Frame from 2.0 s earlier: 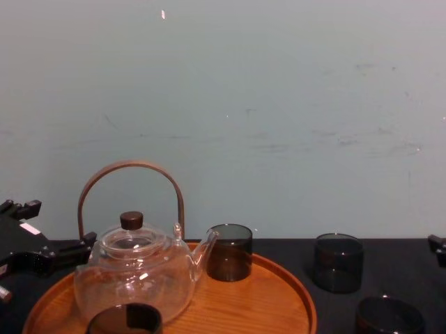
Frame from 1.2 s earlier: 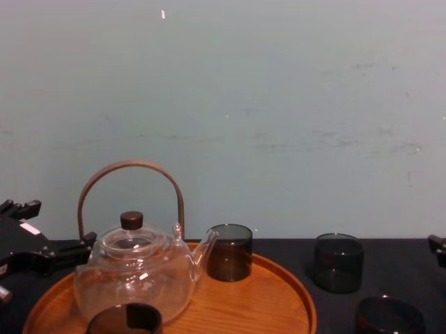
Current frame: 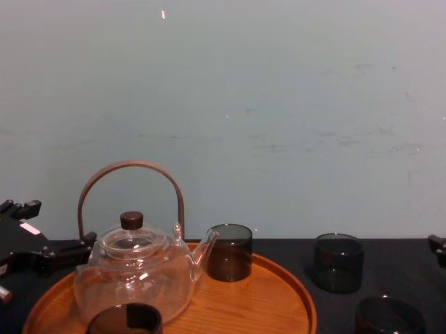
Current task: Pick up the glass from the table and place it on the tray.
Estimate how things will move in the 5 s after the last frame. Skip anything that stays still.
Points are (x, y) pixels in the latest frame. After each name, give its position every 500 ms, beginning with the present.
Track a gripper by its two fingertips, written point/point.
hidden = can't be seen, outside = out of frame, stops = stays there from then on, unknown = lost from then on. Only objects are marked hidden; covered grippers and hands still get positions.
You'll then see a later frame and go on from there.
right gripper: (431, 243)/(445, 210) (420, 257)/(445, 222) (410, 275)/(445, 237) (395, 299)/(440, 257) (385, 324)/(429, 281) (382, 333)/(427, 294) (376, 333)/(421, 307) (366, 333)/(409, 310) (359, 333)/(401, 309) stops

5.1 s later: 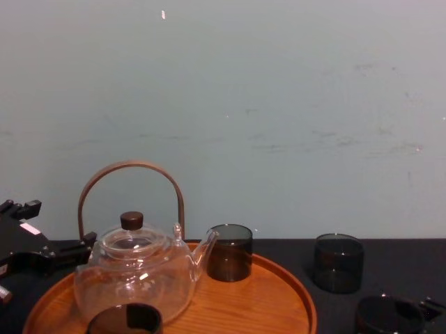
smoky glass cup: (389, 332) (385, 320) (365, 294) (322, 272) (280, 275) (249, 286) (232, 301) (223, 313) (219, 317) (215, 321) (214, 325)
right gripper: (358, 333)/(398, 308) (355, 323)/(395, 293) (335, 298)/(375, 263) (293, 276)/(333, 240) (251, 281)/(290, 244) (219, 294)/(260, 254) (203, 311)/(245, 269) (194, 324)/(236, 281) (190, 329)/(232, 285) (186, 333)/(228, 289) (184, 333)/(227, 291)

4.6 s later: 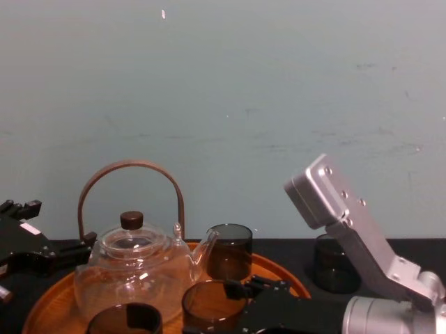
smoky glass cup: (215, 321) (214, 326) (214, 330) stops
right gripper: (185, 333)/(227, 290) (183, 333)/(227, 291) (183, 333)/(228, 293) (195, 333)/(241, 299) (230, 333)/(276, 308) (275, 333)/(318, 317) (334, 331)/(377, 302) (364, 318)/(407, 284) (350, 292)/(393, 262) (336, 265)/(380, 239) (331, 264)/(372, 238)

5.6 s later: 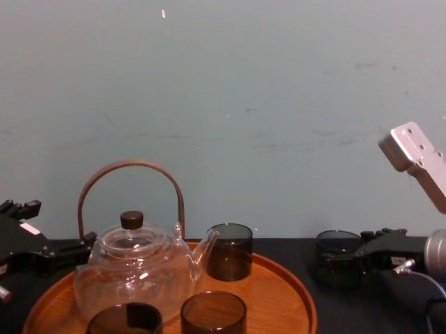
smoky glass cup: (339, 260) (337, 260) (335, 259) (326, 257) (308, 256) (289, 254) (278, 258) (270, 262) (264, 266) (259, 270) (254, 273)
right gripper: (324, 262)/(363, 237) (317, 258)/(355, 235) (315, 257)/(352, 234) (307, 256)/(343, 231) (289, 255)/(324, 228) (271, 255)/(306, 225) (259, 258)/(293, 228) (248, 263)/(284, 232) (242, 267)/(278, 235) (237, 270)/(272, 238) (232, 274)/(266, 240)

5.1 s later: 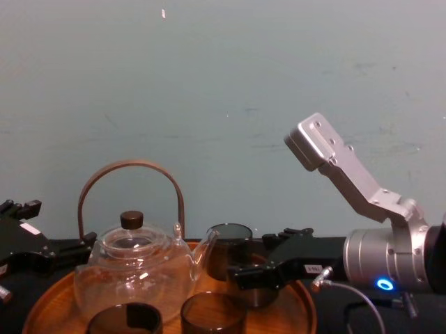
smoky glass cup: (253, 273) (252, 279) (252, 281) stops
right gripper: (231, 274)/(265, 241) (230, 279)/(264, 246) (229, 281)/(264, 250) (229, 284)/(264, 252) (229, 291)/(267, 257) (229, 293)/(268, 259) (232, 287)/(270, 253) (243, 297)/(283, 262) (259, 299)/(298, 262) (288, 280)/(327, 246) (310, 261)/(351, 229)

